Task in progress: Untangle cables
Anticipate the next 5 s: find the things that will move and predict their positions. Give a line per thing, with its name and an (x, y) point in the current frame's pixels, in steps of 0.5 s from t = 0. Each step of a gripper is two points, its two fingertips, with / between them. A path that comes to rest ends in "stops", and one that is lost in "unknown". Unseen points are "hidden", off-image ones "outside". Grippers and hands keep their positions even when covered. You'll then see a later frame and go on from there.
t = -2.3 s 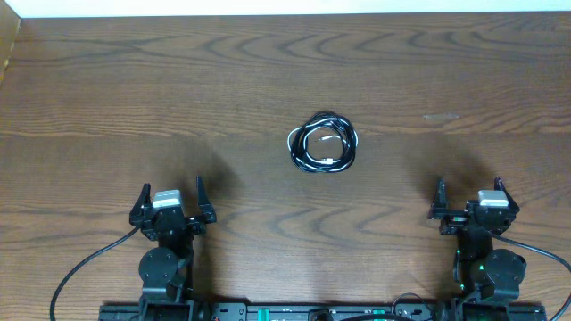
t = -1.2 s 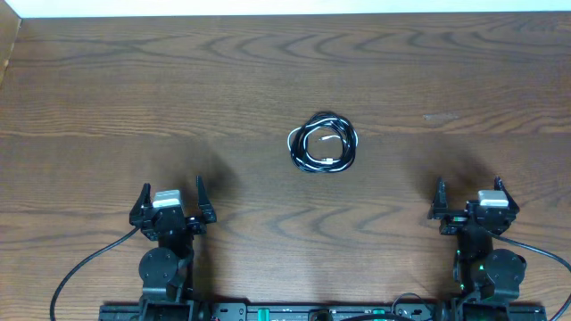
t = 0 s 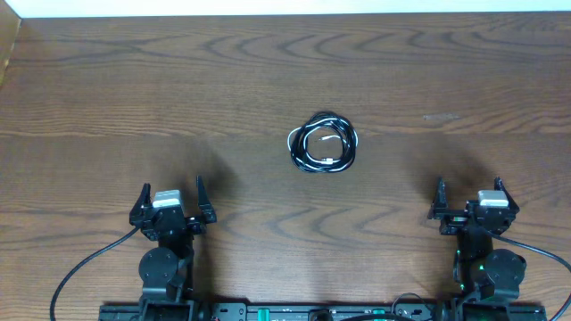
robot's left gripper: (150, 185)/(198, 180) (150, 185)/(198, 180) (150, 185)/(198, 179) (162, 185)/(210, 184) (148, 176)/(202, 178) (136, 155)/(194, 156) (138, 155)/(196, 155) (149, 152)/(205, 155) (205, 127)/(226, 129) (237, 112)/(274, 122) (283, 125)/(316, 141)
robot's right gripper: (439, 179)/(492, 180) (439, 179)/(492, 180) (439, 179)/(492, 180) (439, 179)/(492, 180) (439, 179)/(492, 180) (433, 182)/(486, 179) (475, 180)/(546, 176) (448, 130)/(506, 123) (449, 114)/(473, 113) (433, 114)/(478, 113) (434, 112)/(479, 116)

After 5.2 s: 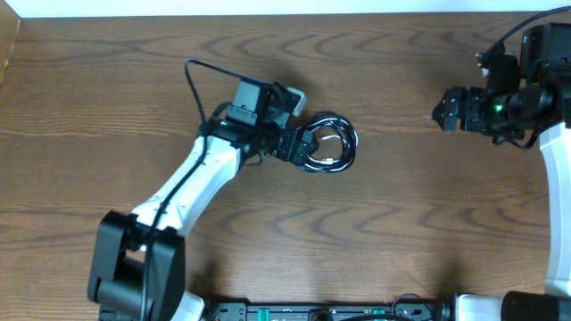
black cable: (324, 141) (324, 141) (324, 141) (325, 141) (328, 144) (326, 146) (312, 135) (311, 133) (314, 135) (317, 136) (314, 128)
white cable: (323, 143) (323, 143) (323, 143) (324, 143) (327, 146) (326, 150) (316, 152) (314, 154) (315, 156) (317, 159) (309, 145)
robot's left gripper: (285, 130)/(317, 146) (289, 129)/(318, 144) (292, 134)/(317, 146) (293, 138)/(315, 149) (303, 145)/(304, 145) (303, 131)/(304, 131) (298, 102)/(300, 103) (303, 103)/(305, 104) (305, 104)/(307, 105) (314, 109)/(316, 110) (316, 98)/(318, 99)
robot's right gripper: (433, 115)/(477, 121) (428, 137)/(465, 144) (421, 139)/(455, 145) (419, 139)/(453, 145) (418, 140)/(453, 147) (416, 142)/(453, 148) (397, 138)/(429, 139) (345, 153)/(366, 149) (329, 159)/(355, 158) (329, 146)/(357, 151) (317, 157)/(337, 161)

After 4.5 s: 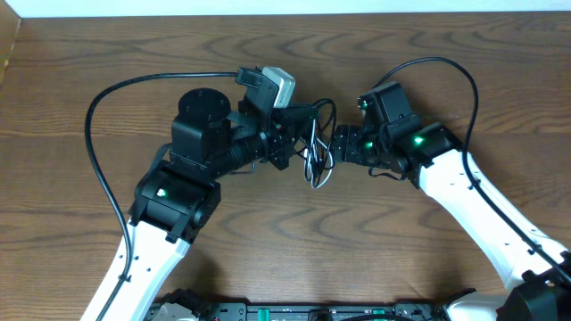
black cable: (317, 136) (314, 128) (315, 131) (317, 143) (343, 142) (374, 142) (406, 142) (405, 142) (404, 143) (405, 142) (408, 141)
white cable: (317, 159) (309, 144) (310, 144) (331, 159) (368, 152) (392, 151) (416, 150) stops
robot's left gripper: (314, 109)/(316, 110) (316, 98)/(318, 99) (314, 95)/(316, 97) (280, 85)/(282, 86) (261, 100)/(270, 103) (288, 112)/(304, 117) (331, 124)/(345, 132) (330, 117)/(350, 129) (297, 107)/(320, 113) (297, 114)/(320, 119) (292, 118)/(316, 126)
robot's right gripper: (329, 146)/(357, 151) (318, 158)/(333, 161) (324, 162)/(324, 162) (378, 164)/(378, 164) (422, 156)/(422, 156) (462, 94)/(462, 94) (455, 91)/(455, 91) (423, 116)/(453, 121) (396, 155)/(422, 157) (394, 155)/(419, 158) (396, 156)/(417, 159)

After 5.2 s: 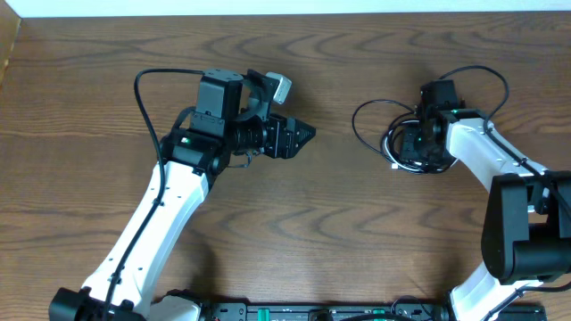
black cable: (410, 141) (405, 148) (390, 146) (380, 138) (375, 134) (374, 134) (373, 134) (348, 124) (342, 131) (368, 156) (376, 158)
white cable: (417, 150) (412, 159) (400, 158) (390, 150) (385, 144) (383, 144) (380, 144) (354, 115) (358, 110) (396, 137) (404, 139)
robot's left gripper: (290, 122)/(314, 132) (287, 129)/(311, 139) (286, 131)/(310, 141) (286, 127)/(311, 139) (286, 126)/(311, 139) (283, 125)/(309, 137) (266, 125)/(295, 133) (263, 130)/(292, 138) (263, 130)/(293, 137) (283, 136)/(310, 145) (326, 142)/(351, 159)
robot's right gripper: (404, 153)/(423, 157) (402, 156)/(402, 156) (385, 138)/(385, 138) (399, 74)/(399, 74) (400, 103)/(421, 105) (380, 138)/(400, 141) (355, 147)/(369, 149) (332, 115)/(332, 115) (374, 81)/(374, 81) (438, 82)/(438, 82) (441, 84)/(441, 84)

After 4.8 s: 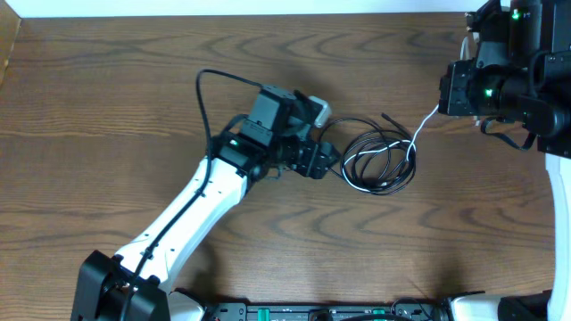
black cable: (376, 158) (376, 158) (376, 158) (376, 158) (376, 160) (373, 160) (350, 130) (319, 128) (305, 127) (313, 131) (313, 128)
white cable: (401, 141) (406, 137) (405, 138) (405, 138) (405, 139) (403, 140) (391, 125) (370, 137) (341, 142) (336, 148) (333, 150)
robot's left gripper: (314, 142)/(340, 157) (335, 139)/(358, 155) (341, 129)/(368, 150) (343, 135)/(369, 156) (358, 149)/(368, 157) (355, 152)/(356, 153) (334, 115)/(336, 116) (303, 81)/(304, 82) (297, 84)/(299, 85) (306, 82)/(308, 83) (314, 80)/(315, 81)
robot's right gripper: (441, 83)/(441, 83) (441, 88)/(441, 88) (437, 92)/(437, 92) (434, 92)/(434, 92) (434, 96)/(434, 96) (436, 97)/(436, 97) (447, 95)/(447, 95) (442, 125)/(443, 125) (381, 127)/(413, 128) (336, 141)/(363, 134) (318, 155)/(339, 146)

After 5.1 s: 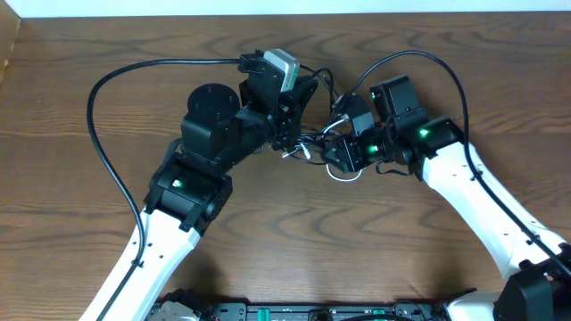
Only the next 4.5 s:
black cable: (312, 128) (307, 139) (308, 132) (301, 133) (299, 132) (301, 133) (299, 129) (310, 135) (340, 142) (380, 137)
white cable: (332, 151) (335, 151) (335, 151) (330, 154) (330, 154) (329, 153) (328, 151) (328, 146) (341, 145) (368, 147)
robot's left gripper: (314, 80)/(315, 81) (304, 86)/(305, 87) (307, 80)/(309, 81) (311, 81)/(312, 82) (310, 83)/(312, 84) (313, 86)/(315, 87) (319, 83)/(321, 84) (306, 89)/(307, 90) (296, 102)/(298, 103) (278, 115)/(280, 116)
robot's right gripper: (323, 155)/(334, 150) (344, 143)/(344, 143) (317, 154)/(340, 142) (303, 158)/(324, 145) (315, 151)/(315, 150) (306, 153)/(333, 137) (308, 143)/(323, 133) (318, 152)/(318, 152) (363, 130)/(363, 130) (467, 120)/(467, 120)

